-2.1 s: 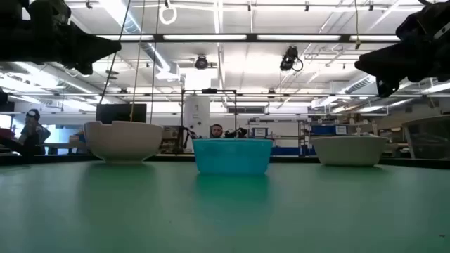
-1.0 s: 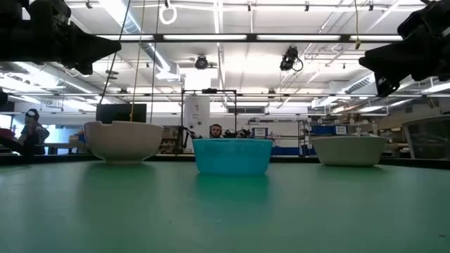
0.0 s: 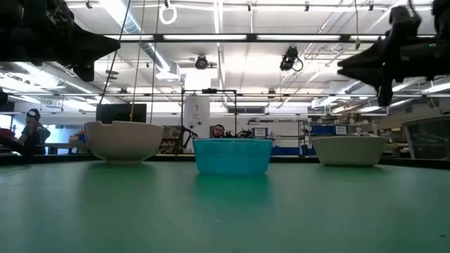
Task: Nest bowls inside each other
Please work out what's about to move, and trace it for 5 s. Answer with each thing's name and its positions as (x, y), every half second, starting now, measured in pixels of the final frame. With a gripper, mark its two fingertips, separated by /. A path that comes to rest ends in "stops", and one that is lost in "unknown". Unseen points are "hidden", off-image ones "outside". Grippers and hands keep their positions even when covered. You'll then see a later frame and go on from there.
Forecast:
pale pink bowl: hidden hidden hidden hidden hidden (4, 122) (14, 134) (35, 138) (119, 116) (125, 127) (123, 132)
robot's left gripper: (118, 44)/(117, 42) (115, 31)/(113, 28) (55, 71)/(49, 65) outside outside outside (25, 82)/outside (56, 80)/(43, 71) (99, 7)/outside (103, 19)/(99, 11) (95, 59)/(93, 56)
robot's right gripper: (335, 68)/(335, 75) (264, 72)/(267, 77) (203, 80)/(207, 86) (147, 86)/(160, 99) (106, 66)/(122, 87) (8, 91)/(39, 114) (21, 140)/(48, 150) (80, 123)/(83, 124) (156, 77)/(157, 77) (156, 114)/(160, 116) (198, 115)/(204, 115)

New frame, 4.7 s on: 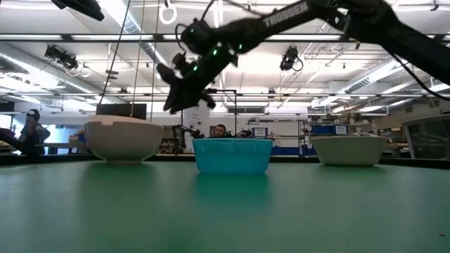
pale green bowl: (349, 150) (349, 150) (349, 150) (329, 144) (304, 135) (251, 124) (179, 111) (128, 109) (125, 132) stops
robot's left gripper: (103, 19)/(99, 11) (89, 89)/(87, 87) (106, 100)/(104, 97) (144, 91)/(144, 89) (146, 94)/(147, 94) (139, 62)/(138, 59) (124, 35)/(125, 32) (122, 34)/(123, 30) (113, 59)/(114, 57) (105, 87)/(108, 87) (123, 78)/(125, 78)
robot's right gripper: (163, 108)/(169, 111) (220, 119)/(226, 119) (298, 110)/(303, 111) (329, 138)/(333, 136) (315, 150)/(316, 150) (219, 92)/(219, 92) (146, 84)/(146, 83) (121, 97)/(125, 95) (170, 108)/(182, 107) (221, 126)/(226, 129) (220, 149)/(221, 149)

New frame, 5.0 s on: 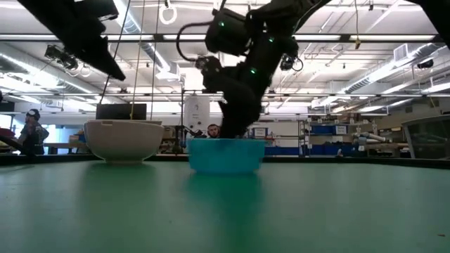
teal plastic bowl: (226, 155) (167, 95) (131, 94) (122, 124) hidden hidden hidden hidden hidden hidden hidden
small orange patterned bowl: hidden hidden hidden hidden hidden hidden hidden hidden hidden (278, 122) (241, 117)
robot's left gripper: (123, 78)/(125, 78) (135, 41)/(138, 39) (134, 39)/(139, 37) (126, 46)/(131, 45) (118, 53)/(122, 50) (133, 54)/(127, 45) (114, 75)/(103, 62) (110, 77)/(99, 63) (114, 79)/(106, 66) (144, 37)/(139, 29) (142, 11)/(141, 10)
robot's right gripper: (220, 149)/(221, 149) (166, 66)/(166, 66) (147, 98)/(148, 99) (146, 108)/(157, 115) (170, 96)/(183, 100) (319, 89)/(322, 99) outside outside outside (406, 124)/(404, 125) (194, 78)/(195, 79)

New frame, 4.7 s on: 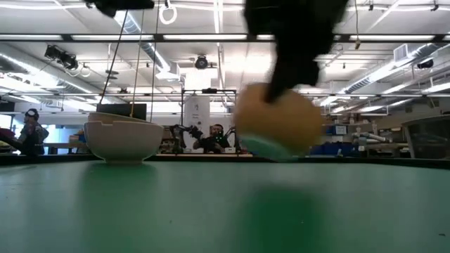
small orange patterned bowl: (278, 122) (216, 114) (154, 106) (123, 122) stops
robot's left gripper: (152, 5)/outside (134, 35)/(134, 35) (127, 47)/(129, 46) (125, 44)/(127, 42) (118, 52)/(121, 47) (120, 90)/(124, 85) (146, 8)/(146, 8) (130, 39)/(130, 39) (123, 69)/(123, 69) (118, 55)/(118, 55) (106, 57)/(106, 57)
robot's right gripper: (272, 106)/(273, 107) (175, 59)/(175, 60) (131, 88)/(131, 88) (120, 109)/(126, 110) (158, 105)/(168, 109) (219, 64)/(223, 79) (305, 7)/(305, 8) (331, 38)/(331, 38) (341, 52)/(341, 52) (352, 57)/(352, 57) (359, 51)/(359, 52)

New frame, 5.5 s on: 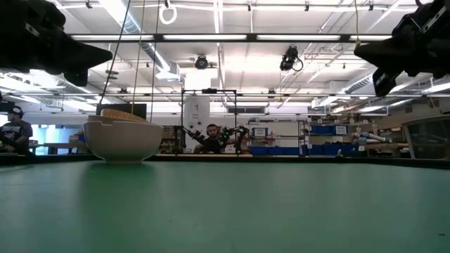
robot's left gripper: (108, 53)/(108, 53) (116, 66)/(116, 66) stops
robot's right gripper: (355, 52)/(354, 53) (351, 58)/(351, 59) (349, 49)/(348, 51) (350, 72)/(350, 74) stops

